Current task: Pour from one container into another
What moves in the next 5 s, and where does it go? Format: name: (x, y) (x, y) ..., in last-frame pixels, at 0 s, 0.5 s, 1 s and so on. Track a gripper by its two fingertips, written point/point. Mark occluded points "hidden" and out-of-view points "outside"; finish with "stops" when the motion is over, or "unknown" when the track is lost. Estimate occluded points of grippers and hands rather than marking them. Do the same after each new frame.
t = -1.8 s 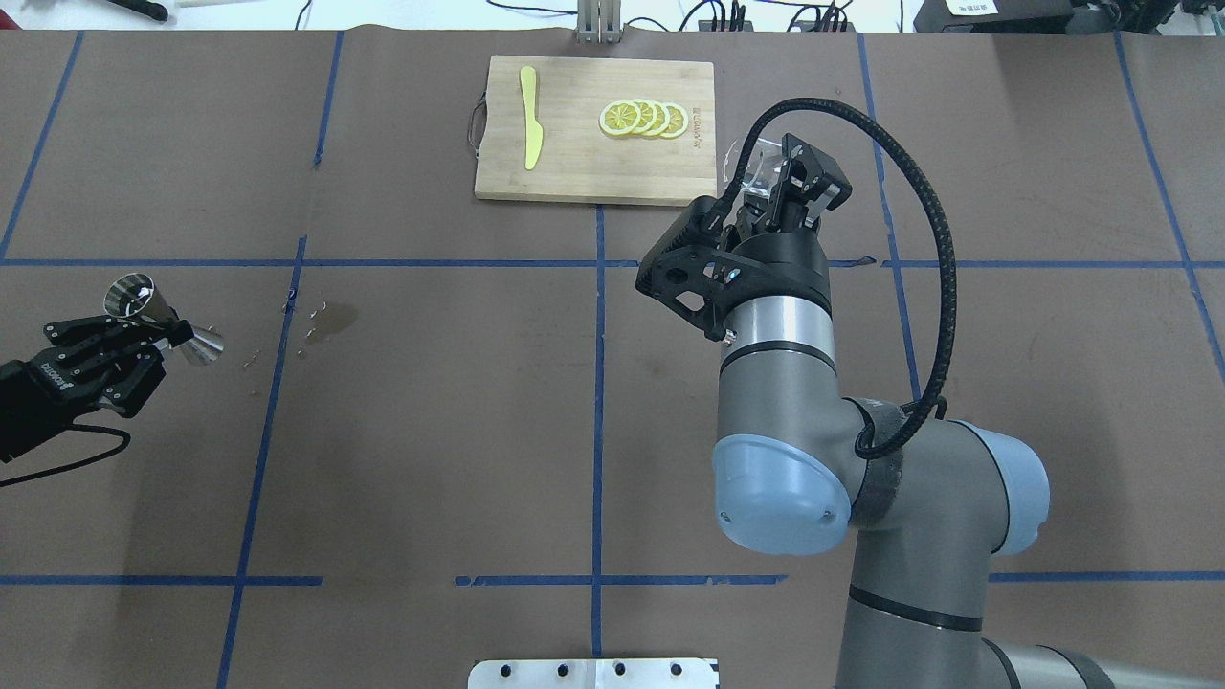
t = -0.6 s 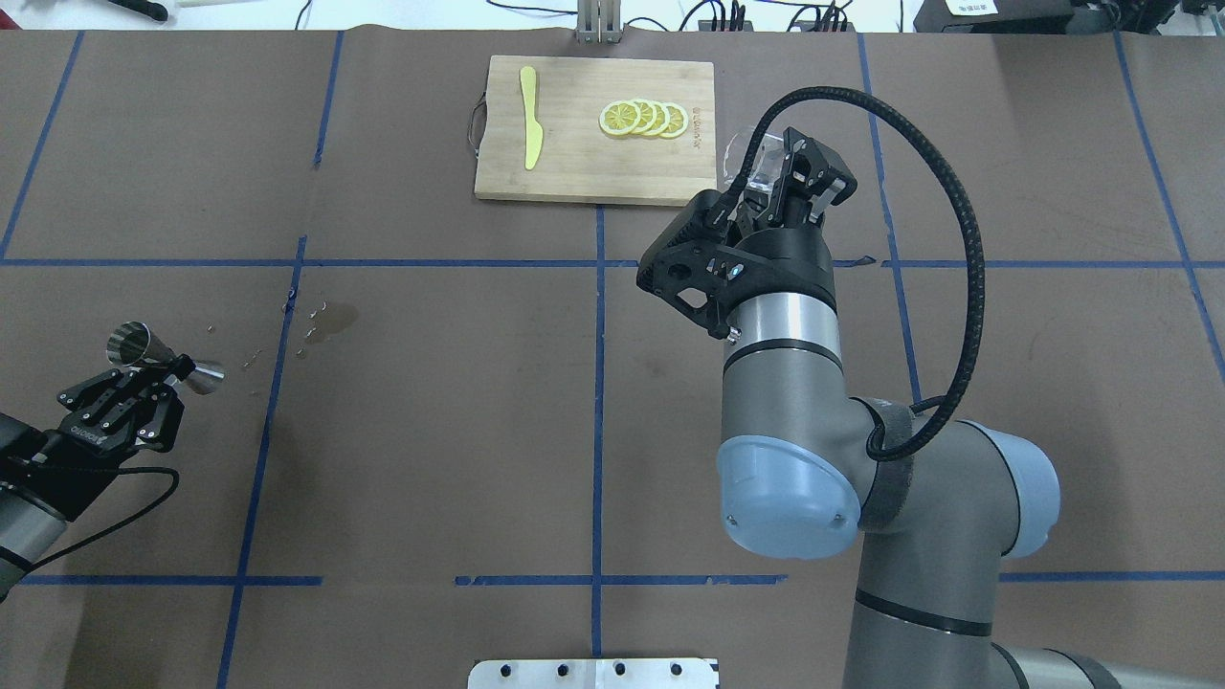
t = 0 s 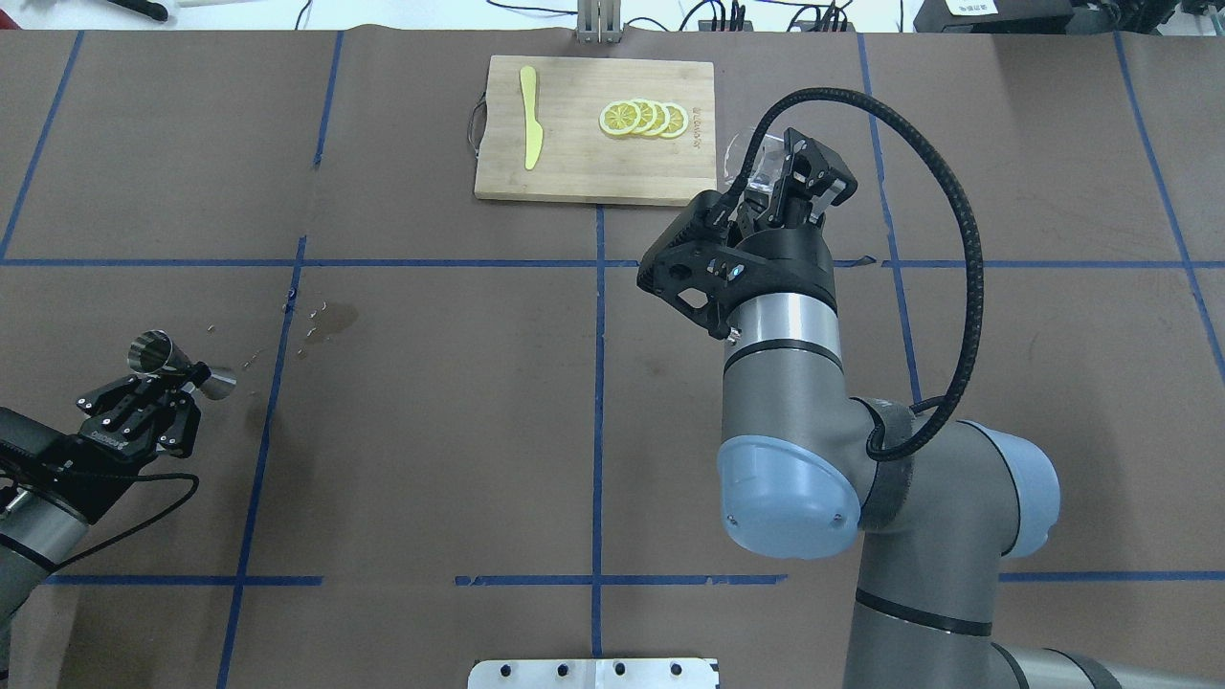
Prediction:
steel double-cone jigger: (182, 366) (203, 375) (214, 383) (218, 388) stops
robot's left gripper: (190, 361)/(205, 367) (212, 369)/(227, 377) (224, 378)/(238, 386) (229, 384)/(243, 392) stops

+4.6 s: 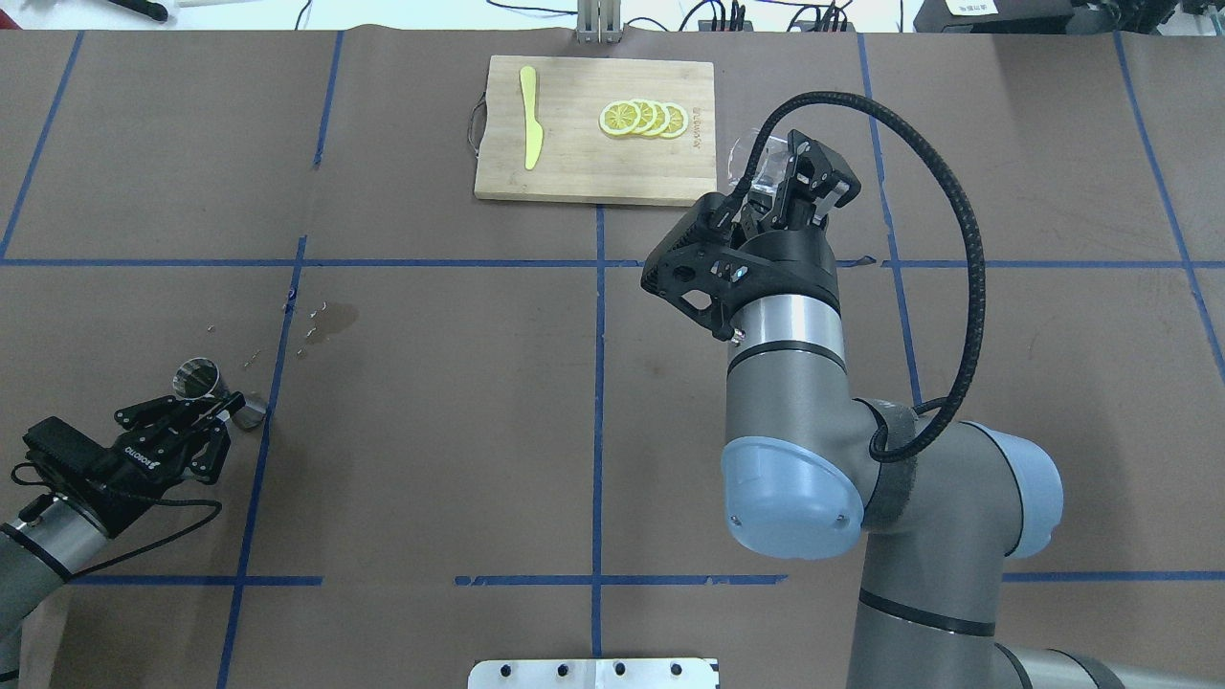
robot's left gripper: (229, 389)/(242, 397) (226, 388)/(243, 399) (215, 385)/(250, 406) (193, 379)/(251, 414) (178, 357)/(239, 390) (171, 345)/(234, 377) (144, 305)/(203, 350) (72, 226)/(133, 276) outside/(39, 188) outside outside

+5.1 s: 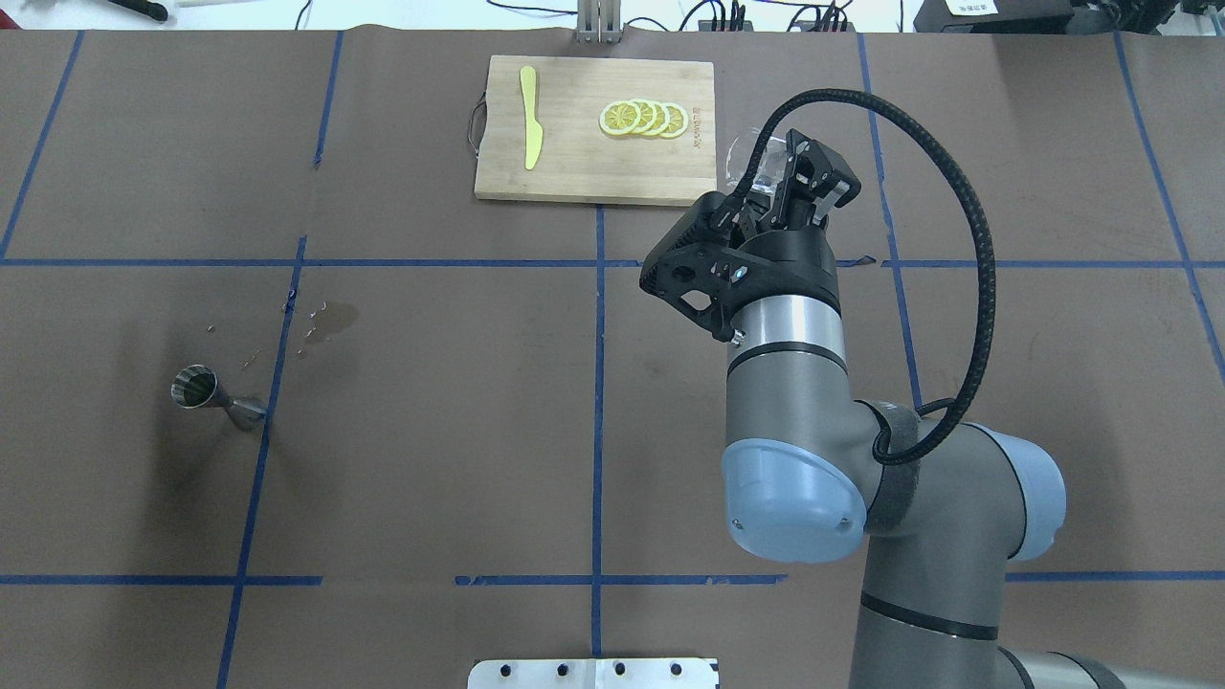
small clear glass cup: (758, 165) (757, 165) (756, 165) (756, 171) (795, 192) (857, 225) (894, 252) (915, 286) (947, 324) (953, 353) (946, 375)
robot's right gripper: (759, 170)/(795, 133) (759, 171)/(795, 133) (758, 172)/(794, 134) (755, 178)/(793, 143) (783, 195)/(823, 163) (848, 224)/(893, 199) (876, 250)/(924, 233) (884, 287)/(930, 279) (918, 314)/(962, 310) (925, 339)/(967, 337) (916, 363)/(956, 361)

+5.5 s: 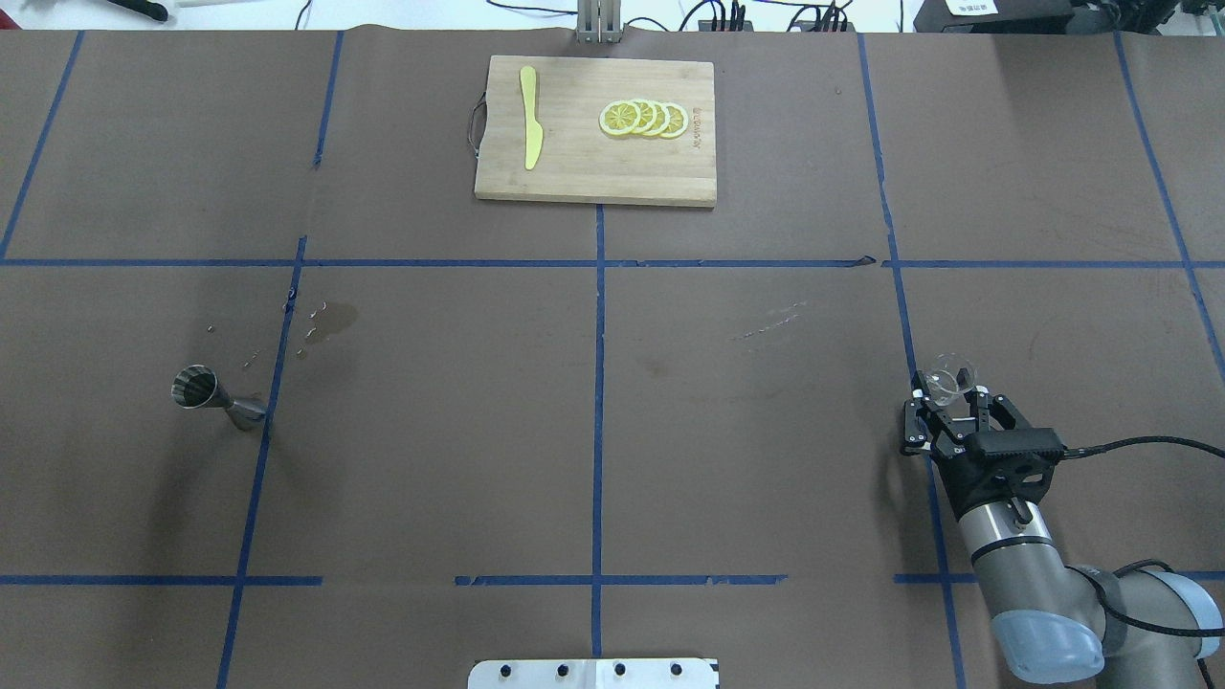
robot's right gripper: (918, 372)/(958, 369) (921, 379)/(960, 377) (923, 382)/(962, 380) (914, 387)/(977, 385) (921, 385)/(995, 381) (947, 358)/(1029, 353) (945, 345)/(1026, 338) (1015, 289)/(1095, 279) (1187, 284)/outside outside outside

